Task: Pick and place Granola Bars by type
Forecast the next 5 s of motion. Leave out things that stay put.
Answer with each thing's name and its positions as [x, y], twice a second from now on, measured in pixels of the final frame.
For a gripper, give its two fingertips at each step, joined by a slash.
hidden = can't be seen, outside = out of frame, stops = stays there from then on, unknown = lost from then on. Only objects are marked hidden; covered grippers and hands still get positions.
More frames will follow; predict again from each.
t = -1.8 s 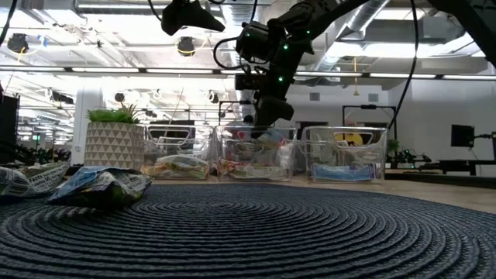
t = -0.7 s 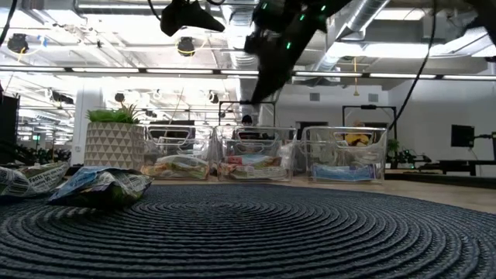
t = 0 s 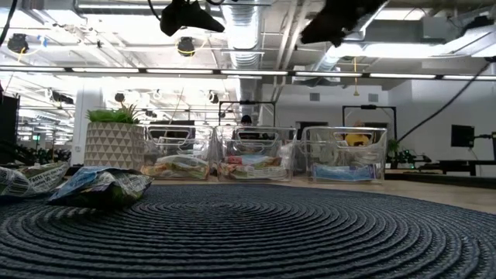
robot's left gripper: [226, 30]/[239, 2] [226, 30]/[239, 2] [225, 31]/[239, 4] [223, 34]/[237, 7] [221, 37]/[235, 10] [220, 38]/[234, 11] [220, 38]/[234, 10] [212, 39]/[226, 3] [135, 38]/outside [70, 48]/[106, 14] outside/[17, 113]
robot's right gripper: [302, 36]/[301, 41] [354, 20]/[352, 28] [381, 37]/[379, 45] [393, 26]/[390, 32] [393, 36]/[392, 37] [392, 44]/[392, 44] [390, 47]/[390, 47] [388, 68]/[388, 68] stops

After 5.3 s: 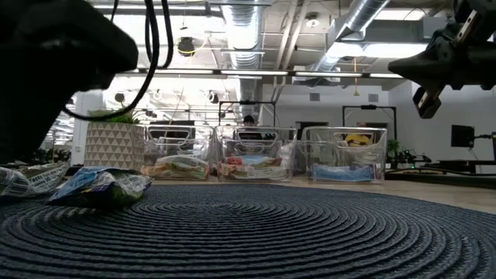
blue and purple granola bar: [23, 181] [29, 181] [37, 181] [69, 145] [164, 112] [267, 88] [286, 75] [304, 62] [320, 49] [326, 38] [328, 34]
blue and purple granola bar: [102, 188] [102, 188] [110, 188] stops
round dark blue woven placemat: [211, 206] [211, 206] [220, 206] stops
robot's left gripper: outside/[13, 159] outside/[29, 193] outside/[4, 204] [9, 173]/[28, 173] [182, 121]/[194, 118] [270, 94]/[280, 89] [318, 56]/[325, 47] [318, 56]/[324, 48] [326, 45]/[332, 35] [331, 37]/[336, 27] [333, 35]/[338, 24]
robot's right gripper: [388, 69]/[388, 69] [388, 69]/[388, 69] [387, 74]/[387, 74] [387, 74]/[387, 74] [387, 74]/[387, 74] [387, 74]/[387, 74] [387, 73]/[387, 73] [385, 73]/[385, 73] [384, 48]/[384, 48] [369, 30]/[369, 30] [354, 23]/[354, 23]

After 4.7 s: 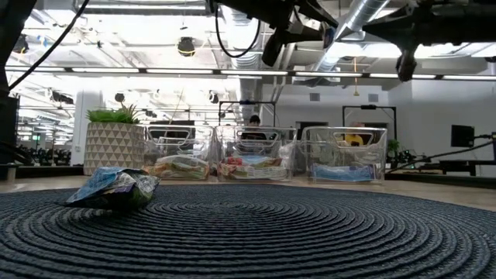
blue and purple granola bar: [328, 35] [329, 34] [329, 34] [329, 35] [328, 38] [328, 46] [333, 76] [343, 104] [346, 114] [355, 152] [353, 157]
robot's left gripper: [332, 36]/[337, 25] [333, 35]/[338, 24] [333, 35]/[338, 24] [333, 35]/[338, 24] [332, 36]/[338, 25] [326, 47]/[336, 31] [308, 74]/[326, 50] [301, 82]/[320, 59] stops
robot's right gripper: [362, 29]/[362, 29] [352, 26]/[352, 26] [343, 20]/[341, 37] [333, 12]/[329, 37] [314, 14]/[313, 25] [313, 29]/[313, 34] [317, 69]/[318, 71] [330, 101]/[331, 102] [332, 116]/[333, 116] [339, 157]/[339, 157] [339, 158]/[340, 158]

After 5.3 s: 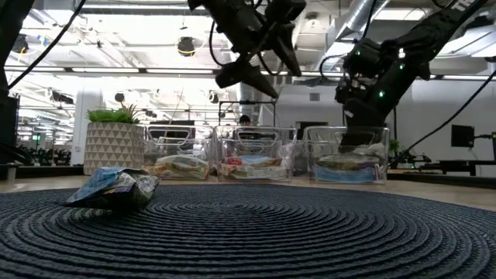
blue and purple granola bar: [114, 189] [114, 189] [114, 189] [114, 189] [114, 189] [114, 188] [119, 188] [120, 185] [129, 173] [133, 179] [137, 185]
robot's left gripper: [279, 96]/[300, 76] [209, 102]/[234, 89] [150, 87]/[190, 77] [112, 80]/[167, 69] [55, 167]/[131, 162] [101, 181]/[170, 177] [94, 178]/[160, 179] [77, 207]/[147, 211] [97, 210]/[129, 212] [87, 211]/[130, 215] [90, 196]/[150, 203]
robot's right gripper: [338, 151]/[341, 152] [332, 90]/[337, 99] [337, 71]/[341, 82] [338, 53]/[339, 68] outside/[358, 17] outside/[360, 14] outside/[360, 14] outside/[359, 14] outside/[357, 17] stops

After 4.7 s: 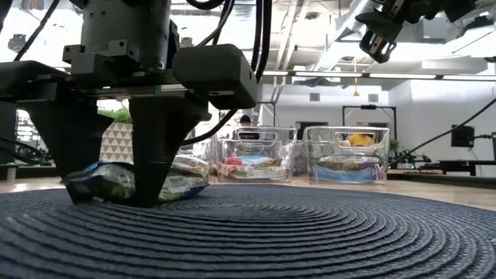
blue and purple granola bar: [135, 183] [138, 187] [138, 187] [138, 187] [138, 187] [135, 186] [136, 184] [158, 160] [245, 62] [284, 38] [305, 29]
robot's left gripper: [80, 211]/[138, 216] [107, 167]/[163, 172] [108, 168]/[164, 174] [119, 173]/[157, 177] [115, 190]/[143, 193] [114, 194]/[143, 197] [121, 194]/[140, 197] [140, 177]/[141, 177] [246, 73]/[246, 73] [276, 44]/[276, 44] [323, 28]/[323, 28]
robot's right gripper: outside/[357, 17] outside/[358, 17] outside/[357, 17] outside/[357, 17] outside/[357, 17] outside/[357, 17] outside/[357, 17] outside/[358, 18] [348, 31]/[346, 50] [320, 31]/[320, 46] [317, 10]/[314, 26]

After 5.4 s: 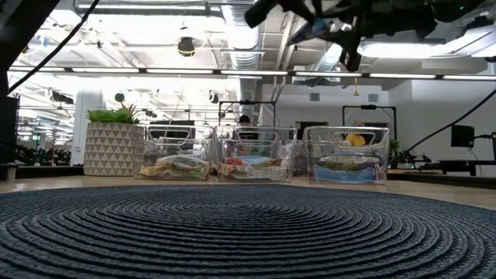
blue and purple granola bar: [312, 31] [291, 54] [316, 83] [328, 103] [331, 126] [336, 157] [335, 163] stops
robot's left gripper: [326, 30]/[326, 30] [302, 56]/[302, 56] [330, 79]/[330, 79] [342, 105]/[342, 105] [338, 119]/[338, 119] [332, 123]/[337, 120] [330, 122]/[338, 118] [337, 100]/[347, 94] [347, 85]/[359, 76] [351, 82]/[365, 72] [350, 79]/[364, 69]
robot's right gripper: [315, 19]/[313, 34] [320, 56]/[322, 67] [330, 52]/[332, 62] [332, 55]/[334, 64] [332, 59]/[335, 68] [332, 60]/[335, 69] [335, 52]/[337, 62] [360, 17]/[359, 29] [403, 5]/[402, 16] [432, 0]/[429, 12] [415, 14]/[412, 24]

